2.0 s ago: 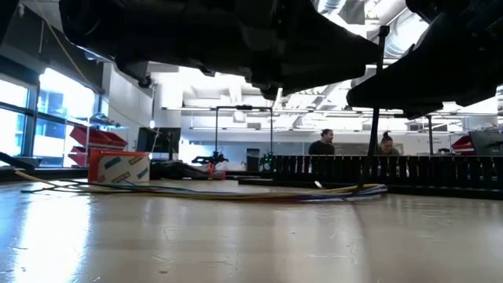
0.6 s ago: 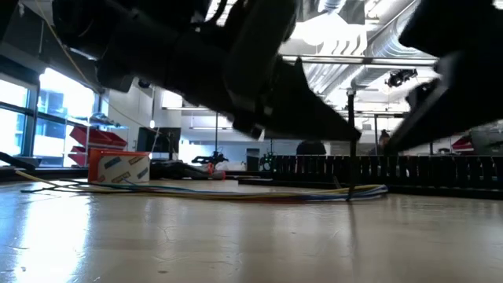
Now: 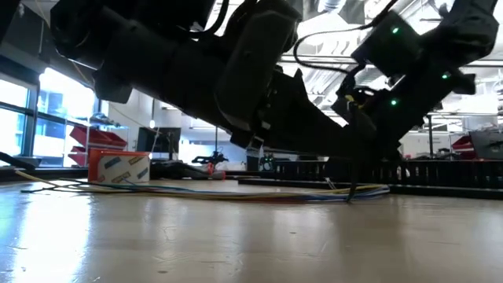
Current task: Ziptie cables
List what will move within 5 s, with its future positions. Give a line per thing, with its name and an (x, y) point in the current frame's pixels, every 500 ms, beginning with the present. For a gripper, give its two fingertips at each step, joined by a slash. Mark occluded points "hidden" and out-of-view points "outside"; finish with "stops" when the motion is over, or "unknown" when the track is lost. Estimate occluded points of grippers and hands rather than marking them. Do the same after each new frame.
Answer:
black zip tie: (354, 173) (355, 174) (370, 171) (389, 168) (409, 173) (358, 173) (346, 186) (347, 186) (349, 186) (352, 181) (356, 172)
multicoloured cable bundle: (222, 193) (228, 193) (232, 194) (236, 194) (239, 194) (237, 189) (239, 188) (237, 189) (235, 190) stops
black slotted cable duct: (385, 177) (379, 179) (376, 179) stops
robot's left gripper: (361, 153)/(361, 153) (362, 150)/(362, 150) (367, 136)/(368, 136) (383, 117)/(383, 117) (373, 125)/(373, 125) (282, 122)/(282, 122) (288, 76)/(288, 76) (241, 104)/(243, 103) (281, 99)/(286, 91) (286, 84)/(286, 84) (301, 90)/(301, 90)
robot's right gripper: (324, 175)/(334, 180) (311, 180)/(320, 186) (319, 177)/(319, 177) (354, 156)/(354, 156) (336, 169)/(336, 169) (274, 151)/(274, 151) (270, 144)/(270, 144) (281, 130)/(281, 130) (275, 113)/(275, 113) (280, 112)/(280, 112) (298, 95)/(308, 96)

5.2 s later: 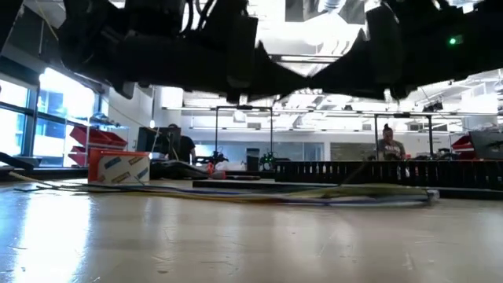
black zip tie: (358, 169) (335, 145) (312, 122) (303, 114) (302, 116) (296, 116) (302, 111) hidden (495, 212) (482, 163) (468, 114)
robot's left gripper: (309, 89)/(309, 89) (308, 101)/(308, 101) (275, 38)/(275, 38) (260, 30)/(260, 30) (258, 48)/(258, 48) (258, 50)/(258, 50) (259, 51)/(259, 51) (263, 79)/(267, 77) (289, 91)/(286, 84) (304, 200)/(299, 200) (306, 222)/(305, 223)
robot's right gripper: (309, 82)/(321, 89) (309, 129)/(317, 133) (336, 98)/(337, 106) (417, 76)/(376, 61) (382, 175)/(353, 149) (359, 189)/(345, 177) (314, 153)/(314, 153) outside outside outside outside

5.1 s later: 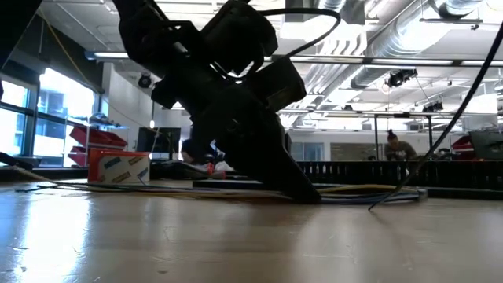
black zip tie: (465, 104) (404, 93) (329, 103) (291, 153) (281, 161) (282, 158) (282, 156) (283, 156) (283, 156) (292, 161) (299, 165)
multicoloured cable bundle: (236, 193) (239, 171) (240, 170) (237, 194) stops
robot's left gripper: (303, 226)/(303, 226) (319, 144)/(319, 144) (331, 145)/(331, 145) (299, 57)/(299, 49) (258, 85)/(257, 77) (265, 96)/(261, 84) (287, 87)/(288, 80) (287, 84)/(287, 84) (288, 82)/(288, 81) (318, 86)/(318, 86) (325, 105)/(325, 105)
robot's right gripper: outside outside outside (283, 105)/(283, 105) (267, 112)/(267, 112) (269, 98)/(269, 98) (271, 98)/(271, 98) (271, 103)/(271, 103) (294, 137)/(281, 158) (301, 133)/(308, 145) (265, 163)/(275, 174)

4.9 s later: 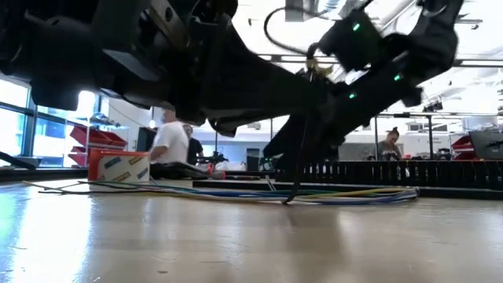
black zip tie: (299, 165) (299, 165) (298, 169) (296, 177) (309, 157) (305, 145) (301, 134) (301, 132) (300, 130) (300, 127) (300, 125)
multicoloured cable bundle: (236, 195) (239, 196) (245, 196) (247, 196) (248, 196) (247, 193) (247, 189) stops
robot's left gripper: (326, 99)/(326, 99) (325, 106)/(325, 106) (324, 111)/(324, 111) (324, 109)/(324, 109) (325, 100)/(325, 100) (302, 85)/(302, 85) (302, 78)/(302, 78) stops
robot's right gripper: (266, 156)/(275, 167) (256, 170)/(262, 183) (262, 181)/(263, 183) (268, 174)/(268, 174) (301, 158)/(301, 158) (277, 147)/(277, 147) (286, 137)/(286, 137) (288, 129)/(288, 129) (285, 122)/(285, 122) (281, 115)/(281, 115) (284, 111)/(284, 111)

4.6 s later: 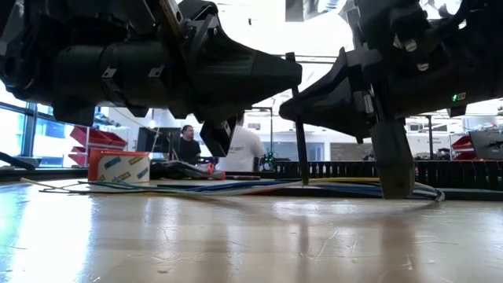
black zip tie: (300, 126) (300, 124) (299, 128) (298, 134) (300, 140) (301, 148) (300, 162) (297, 166) (293, 165) (293, 166) (289, 162)
robot's left gripper: (301, 75)/(301, 75) (303, 80)/(303, 80) (304, 100)/(304, 100) (304, 100)/(304, 100) (301, 97)/(301, 97) (325, 111)/(325, 111) (320, 164)/(320, 164) (323, 160)/(323, 160) stops
robot's right gripper: (282, 114)/(282, 114) (282, 109)/(282, 109) (278, 102)/(278, 102) (278, 105)/(278, 99) (306, 108)/(309, 80) (334, 11)/(335, 51) (337, 73)/(343, 111) (331, 129)/(340, 153) (330, 144)/(332, 147) (335, 149)/(336, 151) (326, 156)/(333, 163)

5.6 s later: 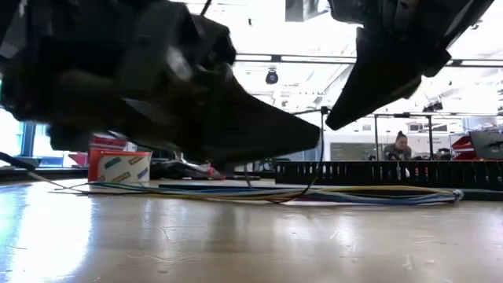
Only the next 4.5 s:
black zip tie: (284, 156) (274, 160) (277, 160) (280, 160) (284, 158) (285, 158) (290, 158) (299, 157) stops
multicoloured cable bundle: (255, 194) (242, 194) stops
robot's left gripper: (320, 139)/(321, 136) (320, 91)/(324, 90) (338, 127)/(340, 130) (338, 135)/(338, 136) (347, 125)/(348, 127) (347, 126)/(348, 126) (339, 124)/(339, 124) (334, 125)/(334, 125) (337, 121)/(337, 121) (337, 121)/(337, 121)
robot's right gripper: (332, 127)/(332, 127) (321, 144)/(321, 144) (330, 148)/(330, 148) (337, 148)/(337, 148) (339, 148)/(339, 148) (339, 148)/(339, 148) (367, 150)/(367, 150) outside (362, 109)/(360, 109) (340, 130)/(340, 130)

